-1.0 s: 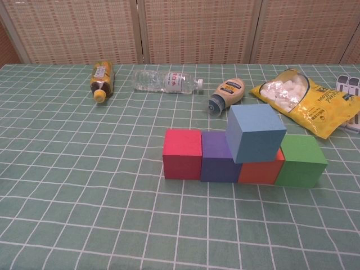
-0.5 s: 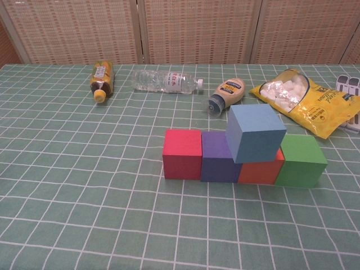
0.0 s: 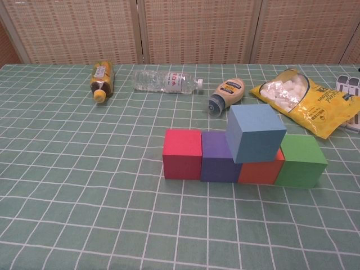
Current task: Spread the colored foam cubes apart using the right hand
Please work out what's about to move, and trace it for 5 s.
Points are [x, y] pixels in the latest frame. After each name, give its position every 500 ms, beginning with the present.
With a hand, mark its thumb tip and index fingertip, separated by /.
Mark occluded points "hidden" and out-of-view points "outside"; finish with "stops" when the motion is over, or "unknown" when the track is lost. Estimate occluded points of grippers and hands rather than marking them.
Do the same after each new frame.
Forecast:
blue foam cube: [255, 133] [255, 133] [255, 133] [269, 121] [289, 106] hidden [325, 132] [327, 134] [326, 135] [338, 140] [341, 141]
green foam cube: [300, 161] [300, 161] [300, 161] [300, 161] [300, 161] [300, 161] [300, 161] [300, 161] [308, 154] hidden hidden
right robot hand: outside [271, 154]/[244, 74] [231, 155]/[206, 86] [237, 140]/[229, 99] [290, 128]/[301, 107] [351, 152]/[349, 116] [354, 178]/[325, 103] [285, 181]/[263, 121] [290, 166]/[276, 122] outside outside

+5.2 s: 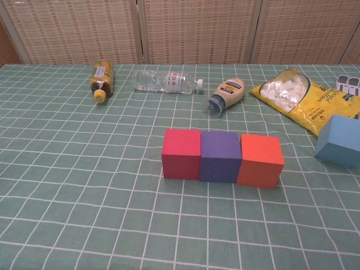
orange foam cube: [260, 161] [260, 161] [260, 161] [260, 161] [271, 151] [290, 137] [273, 134] [264, 134] stops
purple foam cube: [221, 156] [221, 156] [221, 156] [221, 156] [220, 157] [220, 158] [220, 158] [220, 158] [220, 158] [226, 158] [256, 163]
right robot hand: outside [359, 175]/[338, 96] [301, 186]/[271, 117] [272, 189]/[243, 127] [270, 173]/[251, 125] [286, 154]/[275, 114] [282, 149]/[268, 87] [254, 166]/[233, 96] [229, 176]/[206, 112] [226, 175]/[207, 125] [257, 181]/[238, 137]

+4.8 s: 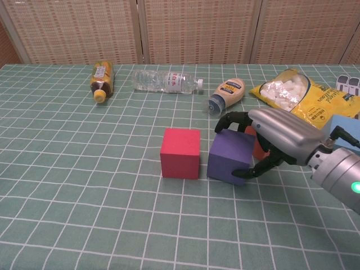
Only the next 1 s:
purple foam cube: [231, 157] [292, 172] [281, 183]
right robot hand: [232, 173]/[216, 132] [296, 192]/[272, 145] [310, 205]/[273, 124]

